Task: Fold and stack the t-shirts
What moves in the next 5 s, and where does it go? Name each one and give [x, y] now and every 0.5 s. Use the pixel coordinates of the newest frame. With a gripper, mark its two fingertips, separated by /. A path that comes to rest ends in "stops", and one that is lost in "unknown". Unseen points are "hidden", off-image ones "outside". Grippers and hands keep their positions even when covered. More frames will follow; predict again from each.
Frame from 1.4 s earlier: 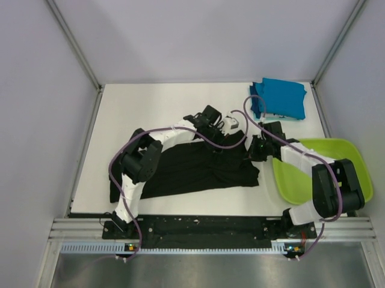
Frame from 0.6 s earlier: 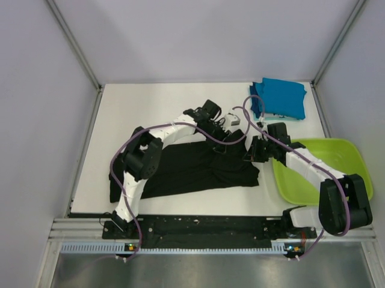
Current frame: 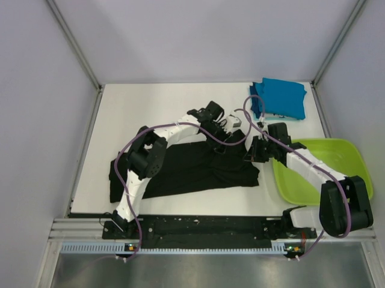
black t-shirt with brushstroke print: [186, 167] [186, 167] [186, 167] [186, 167] [186, 167] [186, 167] [186, 167] [186, 167] [186, 167] [186, 166] [188, 159]
robot's left gripper: [221, 149]/[224, 153] [222, 154]/[224, 157] [222, 155]/[222, 155] [211, 145]/[211, 145] [207, 146]/[207, 146] [203, 141]/[207, 143] [211, 147]/[213, 147] [206, 142]/[211, 146] [156, 131]/[163, 135] [122, 148]/[130, 152] [125, 155]/[133, 159]
robot's right gripper: [244, 159]/[244, 159] [245, 161]/[245, 161] [245, 160]/[246, 160] [239, 145]/[240, 145] [235, 135]/[236, 135] [235, 129]/[242, 128] [232, 155]/[233, 155] [243, 155]/[246, 156] [251, 173]/[260, 175] [256, 178]/[257, 178] [249, 138]/[249, 138]

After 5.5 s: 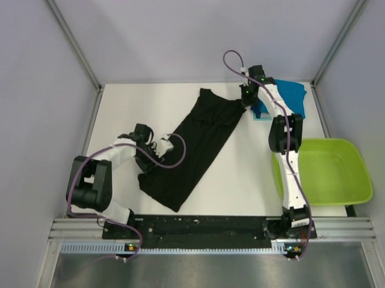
black t-shirt with brushstroke print: [192, 149] [196, 150] [199, 150] [203, 151] [204, 150] [205, 147] [208, 135] [208, 131] stops
robot's left gripper: [148, 168]/[152, 174] [157, 184]/[158, 191] [151, 171]/[153, 182] [157, 190]/[154, 204] [157, 198]/[157, 198] [163, 180]/[163, 180] [177, 135]/[177, 135] [184, 123]/[184, 123] [183, 122]/[184, 124] [177, 110]/[180, 115] [176, 148]/[175, 159]
robot's right gripper: [242, 107]/[242, 107] [239, 104]/[248, 101] [220, 100]/[234, 88] [206, 216]/[199, 198] [198, 218]/[194, 210] [201, 199]/[201, 198] [221, 152]/[221, 152] [224, 137]/[224, 136] [225, 133]/[229, 126] [229, 127]/[236, 117] [217, 175]/[218, 163]

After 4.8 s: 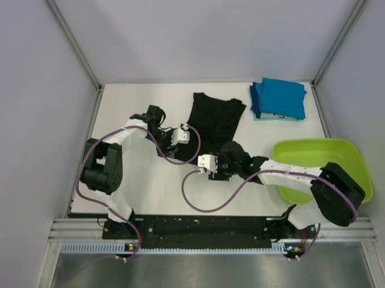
black t-shirt with brushstroke print: [208, 131] [211, 131] [208, 146] [203, 157] [206, 153] [206, 152] [206, 152] [206, 152] [206, 153] [205, 152] [219, 134]
robot's left gripper: [174, 148]/[174, 157] [178, 155]/[178, 155] [171, 168]/[171, 168] [174, 149]/[174, 149] [185, 129]/[185, 129] [174, 110]/[181, 120] [190, 141]/[190, 141] [177, 154]/[179, 156] [184, 157]/[187, 160] [182, 162]/[186, 166] [160, 134]/[173, 143]
robot's right gripper: [215, 173]/[215, 161] [218, 167]/[218, 167] [221, 177]/[221, 177] [230, 161]/[230, 160] [234, 143]/[234, 143] [238, 129]/[246, 125] [218, 153]/[218, 153] [233, 167]/[236, 167] [223, 150]/[236, 155] [224, 149]/[225, 150] [234, 123]/[234, 123]

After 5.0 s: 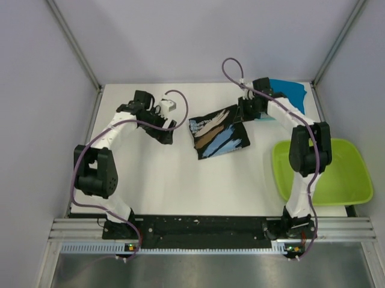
black t-shirt with brushstroke print: [220, 133] [243, 111] [258, 98] [262, 93] [271, 88] [281, 94] [282, 95] stops
robot's left gripper: [160, 133]/[172, 143] [158, 134]/[171, 144] [156, 134]/[169, 144] [156, 134]/[169, 144] [155, 135]/[168, 145] [154, 137]/[168, 146] [154, 137]/[167, 146] [153, 140]/[166, 149] [152, 140]/[166, 149] [151, 137]/[167, 145] [133, 140]/[153, 142]
robot's right gripper: [235, 122]/[235, 122] [255, 95]/[256, 95] [269, 81]/[270, 81] [275, 73]/[275, 72] [290, 69]/[291, 68] [297, 91]/[317, 86] [295, 85]/[317, 81] [268, 103]/[268, 103] [261, 110]/[263, 109] [255, 136]/[276, 131] [271, 149]/[293, 151]

